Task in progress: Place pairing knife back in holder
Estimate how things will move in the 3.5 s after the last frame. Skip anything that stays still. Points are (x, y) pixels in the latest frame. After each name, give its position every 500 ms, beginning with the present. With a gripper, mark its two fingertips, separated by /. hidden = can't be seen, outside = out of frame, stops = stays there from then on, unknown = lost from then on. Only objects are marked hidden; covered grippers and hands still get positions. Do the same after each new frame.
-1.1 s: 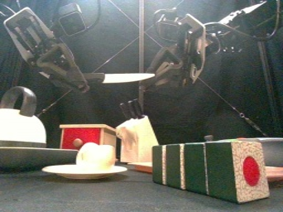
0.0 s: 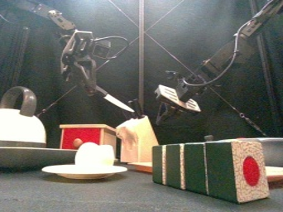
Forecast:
paring knife with white blade and black handle: (111, 99) (115, 109) (115, 109) (121, 109) (126, 112) (131, 118) (129, 122) (129, 123)
left gripper: (93, 95)/(90, 94) (99, 104)/(95, 104) (100, 104)/(96, 104) (105, 103)/(101, 103) (113, 105)/(109, 106) (121, 109)/(117, 110) (128, 107)/(119, 108) (125, 92)/(115, 100)
right gripper: (159, 126)/(157, 123) (156, 127)/(154, 124) (155, 127)/(153, 124) (152, 125)/(149, 122) (151, 125)/(149, 123) (150, 126)/(147, 123) (146, 125)/(143, 123) (146, 125)/(143, 123)

